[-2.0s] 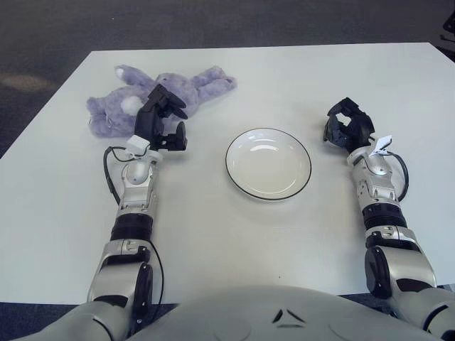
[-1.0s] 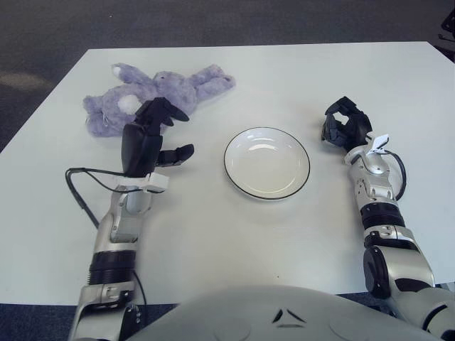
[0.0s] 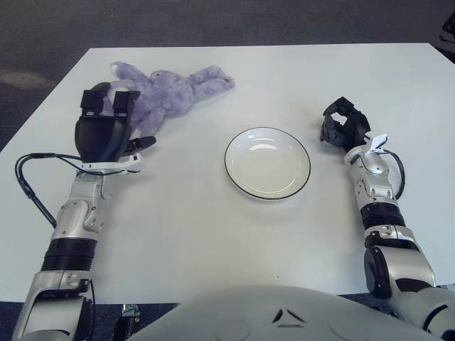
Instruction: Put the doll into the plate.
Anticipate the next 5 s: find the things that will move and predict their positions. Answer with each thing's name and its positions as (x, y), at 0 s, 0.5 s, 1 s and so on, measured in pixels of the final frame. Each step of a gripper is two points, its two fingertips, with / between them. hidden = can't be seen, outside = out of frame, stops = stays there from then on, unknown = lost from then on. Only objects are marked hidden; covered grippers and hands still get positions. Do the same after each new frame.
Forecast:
left gripper: (155, 139)/(139, 94) (151, 137)/(128, 85) (147, 135)/(117, 77) (144, 131)/(113, 69) (142, 125)/(109, 61) (140, 115)/(102, 49) (139, 111)/(95, 43) (139, 107)/(95, 37) (142, 113)/(107, 49) (146, 119)/(119, 60) (147, 121)/(123, 67)

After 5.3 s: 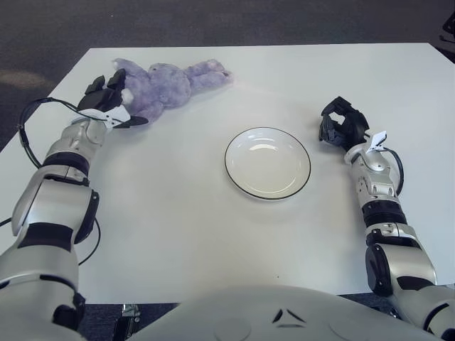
purple plush rabbit: (151, 89) (151, 90) (151, 91) (157, 92) (172, 92) (197, 99) (222, 105) (228, 106) (230, 105) (233, 89) (237, 78)
left gripper: (148, 121)/(124, 70) (144, 121)/(129, 81) (139, 118)/(129, 83) (144, 117)/(135, 83) (157, 117)/(150, 82) (178, 119)/(175, 83) (199, 120)/(199, 84) (205, 121)/(204, 83) (209, 123)/(208, 86) (214, 109)/(221, 77) (221, 101)/(230, 72)
right gripper: (326, 115)/(321, 114) (326, 115)/(321, 114) (326, 115)/(322, 115) (335, 116)/(330, 115) (354, 117)/(350, 114) (356, 116)/(351, 114) (357, 116)/(352, 114) (358, 116)/(352, 114) (354, 112)/(348, 110) (345, 101)/(341, 94) (332, 87)/(334, 82)

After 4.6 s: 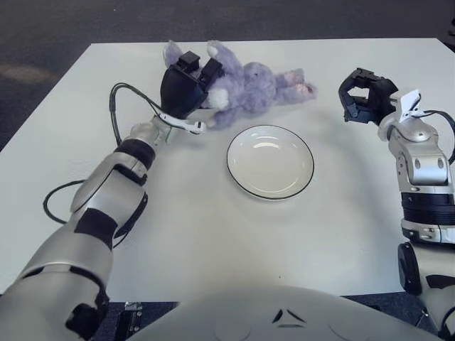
purple plush rabbit: (233, 85) (237, 77) (239, 67) (248, 59) (261, 55) (269, 56) (277, 58) (278, 60) (277, 59) (276, 61) (278, 63)
left gripper: (215, 105)/(224, 74) (222, 99)/(232, 71) (224, 90)/(236, 60) (232, 84)/(248, 52) (244, 78)/(263, 45) (248, 81)/(269, 52) (252, 85)/(274, 58) (254, 86)/(277, 60) (257, 87)/(280, 60) (258, 88)/(282, 63) (261, 89)/(284, 63)
right gripper: (343, 98)/(340, 91) (330, 84)/(332, 80) (318, 77)/(325, 64) (314, 77)/(317, 48) (315, 82)/(309, 36) (312, 87)/(304, 36) (310, 91)/(299, 37) (307, 88)/(299, 34) (301, 90)/(296, 38) (297, 92)/(297, 44) (293, 95)/(299, 51)

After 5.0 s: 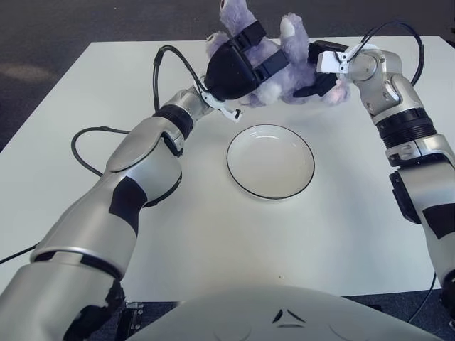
purple plush rabbit: (278, 63) (280, 64) (282, 64) (285, 63) (292, 61) (291, 69) (287, 69) (286, 69) (286, 66) (287, 63) (287, 72)
left gripper: (261, 89)/(284, 63) (263, 87)/(288, 61) (265, 85)/(290, 58) (268, 82)/(292, 54) (274, 75)/(288, 34) (271, 63)/(271, 9) (251, 46)/(243, 0) (233, 38)/(227, 3) (224, 39)/(218, 13) (215, 40)/(209, 23) (209, 41)/(205, 29)
right gripper: (293, 95)/(299, 51) (294, 96)/(301, 54) (296, 91)/(304, 54) (299, 88)/(306, 54) (303, 85)/(313, 56) (307, 93)/(317, 58) (307, 96)/(317, 55) (308, 97)/(316, 49) (309, 95)/(315, 48) (310, 93)/(315, 47) (310, 99)/(312, 54)

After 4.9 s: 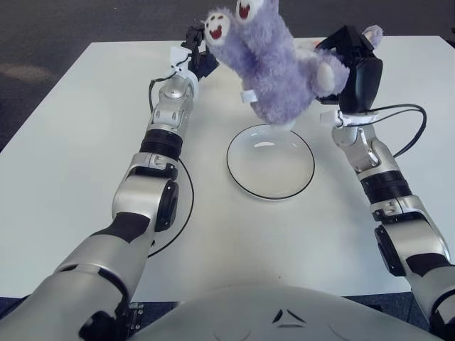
purple plush rabbit: (288, 64) (284, 102) (281, 135) (277, 146) (273, 152) (274, 151) (273, 149) (272, 142) (279, 151) (286, 160) (293, 169)
left gripper: (209, 40)/(204, 28) (209, 41)/(208, 32) (210, 43)/(211, 36) (213, 45)/(214, 38) (215, 46)/(216, 39) (218, 47)/(217, 39) (218, 47)/(217, 40) (218, 47)/(218, 40) (219, 49)/(221, 42) (219, 50)/(223, 45) (220, 52)/(225, 47)
right gripper: (311, 94)/(314, 49) (306, 119)/(306, 76) (301, 139)/(298, 100) (298, 146)/(292, 110) (295, 151)/(288, 118) (295, 151)/(287, 120) (295, 151)/(287, 118) (299, 148)/(289, 109) (304, 146)/(300, 100) (309, 144)/(312, 90) (314, 141)/(323, 80)

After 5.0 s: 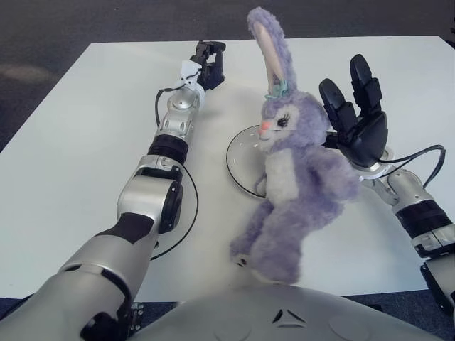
purple plush rabbit: (293, 169) (260, 169) (245, 169) stops
left gripper: (220, 52)/(225, 47) (221, 52)/(225, 46) (223, 55)/(227, 50) (228, 57)/(229, 54) (231, 60)/(230, 57) (231, 61)/(230, 59) (231, 64)/(230, 62) (231, 68)/(230, 64) (231, 72)/(230, 67) (231, 76)/(231, 71) (230, 80)/(231, 75)
right gripper: (314, 141)/(323, 80) (315, 144)/(326, 80) (316, 143)/(320, 89) (317, 139)/(325, 103) (322, 132)/(332, 107) (324, 128)/(333, 98) (317, 135)/(319, 95) (310, 142)/(307, 93) (306, 153)/(294, 97) (305, 168)/(281, 112) (307, 182)/(270, 124)

